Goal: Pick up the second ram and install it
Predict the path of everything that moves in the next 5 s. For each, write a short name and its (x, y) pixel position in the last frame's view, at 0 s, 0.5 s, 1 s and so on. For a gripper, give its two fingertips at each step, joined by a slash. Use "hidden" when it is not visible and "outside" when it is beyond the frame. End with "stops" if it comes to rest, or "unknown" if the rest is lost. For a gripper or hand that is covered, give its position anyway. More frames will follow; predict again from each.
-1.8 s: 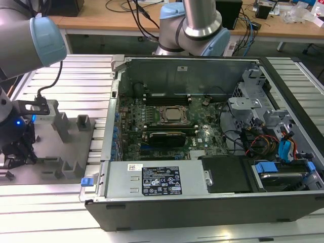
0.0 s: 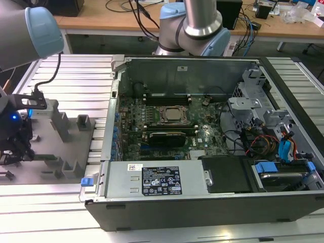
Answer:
green RAM stick: (26, 157) (25, 156) (23, 154) (22, 152) (21, 151) (20, 149) (19, 148) (18, 146) (17, 145) (16, 144) (15, 142)
gripper: (26, 160)/(25, 162) (24, 158)/(23, 160) (23, 157)/(22, 158) (21, 155)/(21, 156) (20, 154)/(20, 155) (19, 153)/(19, 154) (18, 151)/(17, 152) (17, 150)/(16, 151) (15, 148)/(15, 150) (14, 147)/(14, 148) (13, 146)/(13, 147)

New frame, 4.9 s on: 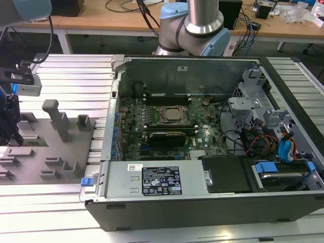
green RAM stick: (15, 143) (14, 140) (12, 138) (11, 136) (9, 133) (7, 130) (5, 127) (3, 123) (1, 120) (0, 116) (0, 113)
gripper: (14, 146)/(13, 147) (11, 143)/(10, 145) (9, 141)/(9, 143) (8, 139)/(7, 141) (5, 137)/(5, 138) (3, 134)/(3, 136) (2, 132)/(1, 134) outside outside outside outside

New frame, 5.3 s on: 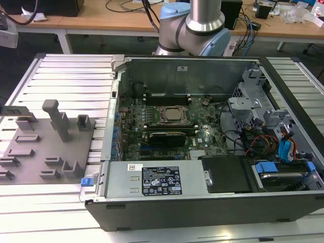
green RAM stick: (0, 111) (0, 107) (0, 104) (0, 101) (0, 97) (0, 92) (0, 88) (0, 86) (1, 86) (8, 86) (18, 86)
gripper: outside outside outside outside outside outside outside outside outside (4, 89)/(3, 91) (19, 89)/(18, 91)

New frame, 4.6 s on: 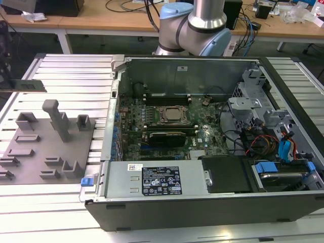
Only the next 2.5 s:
green RAM stick: (8, 86) (21, 86) (34, 85) (50, 85) (65, 85) (77, 85)
gripper: (6, 89)/(6, 91) (20, 89)/(20, 91) (33, 89)/(32, 91) (45, 89)/(44, 91) (63, 89)/(63, 91) (78, 89)/(77, 91)

